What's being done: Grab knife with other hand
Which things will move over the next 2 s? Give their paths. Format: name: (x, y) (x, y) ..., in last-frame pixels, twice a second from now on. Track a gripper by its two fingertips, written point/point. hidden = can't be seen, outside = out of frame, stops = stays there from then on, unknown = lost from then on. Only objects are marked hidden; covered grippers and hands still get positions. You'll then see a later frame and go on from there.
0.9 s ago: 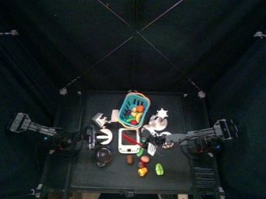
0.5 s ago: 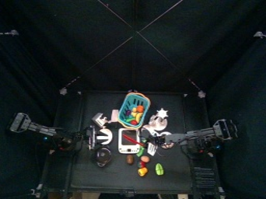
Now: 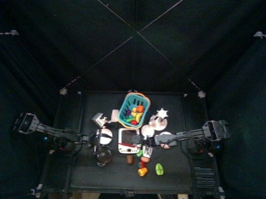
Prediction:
red toy knife: (130, 145) (126, 144) stops
left gripper: (112, 138)/(111, 151) (115, 137)/(113, 150) (116, 138)/(115, 147) (116, 141)/(116, 144) (116, 142)/(116, 144)
right gripper: (136, 147)/(136, 145) (133, 146)/(133, 144) (132, 145)/(132, 143) (131, 145)/(131, 143) (135, 147)/(135, 141)

